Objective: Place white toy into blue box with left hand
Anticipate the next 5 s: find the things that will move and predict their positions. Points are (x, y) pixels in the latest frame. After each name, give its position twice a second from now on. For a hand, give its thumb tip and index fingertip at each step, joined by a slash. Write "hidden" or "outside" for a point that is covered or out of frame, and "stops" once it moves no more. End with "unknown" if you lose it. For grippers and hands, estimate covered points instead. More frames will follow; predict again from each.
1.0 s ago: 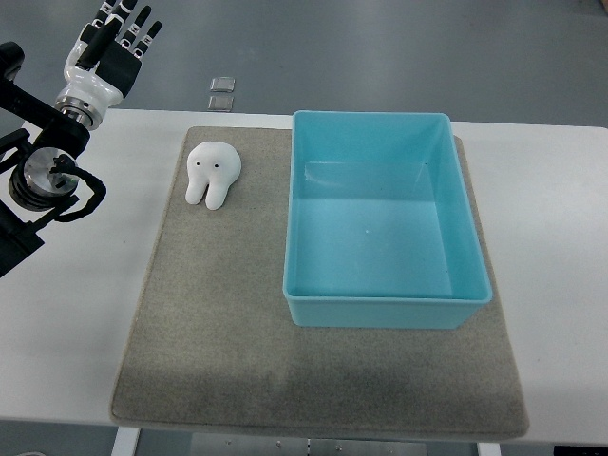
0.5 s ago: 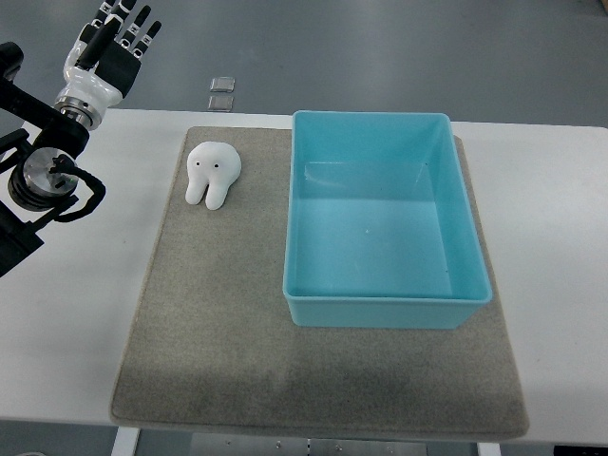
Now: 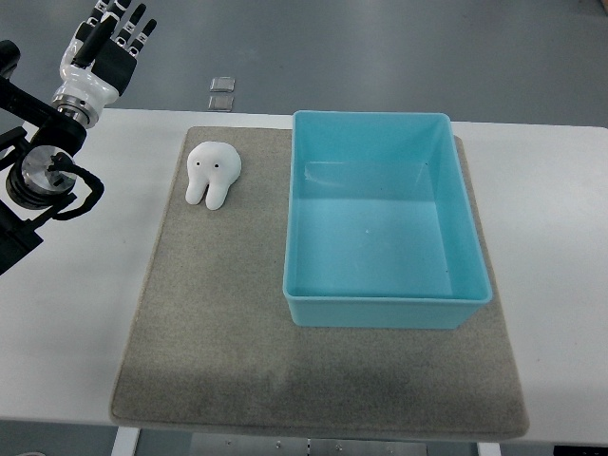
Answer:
left robot hand: (125, 1)/(106, 0) (150, 1)/(118, 0) (157, 10)/(122, 0) (163, 19)/(127, 0) (171, 39)/(138, 8) (182, 104)/(177, 48) (193, 162)/(213, 86) (201, 181)/(229, 112) (211, 184)/(239, 124) (211, 185)/(238, 136) (217, 185)/(243, 146)

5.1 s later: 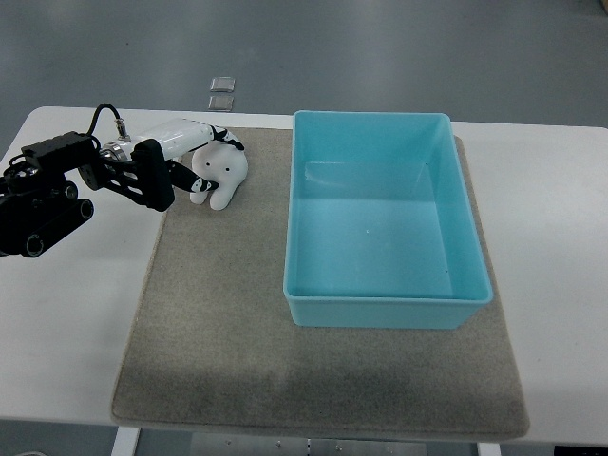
white plush bunny toy: (219, 172) (221, 163) (262, 99) (359, 184) (382, 223) (399, 213) (371, 205) stops
left robot hand: (219, 185)/(244, 148) (225, 166)/(237, 143) (267, 102)/(280, 76) (357, 188)/(383, 162) (357, 225)/(415, 171) (340, 178)/(374, 110) (306, 66)/(276, 0) (197, 6)/(159, 2) (149, 15)/(132, 19) (132, 15)/(115, 22) (128, 28)/(114, 37)

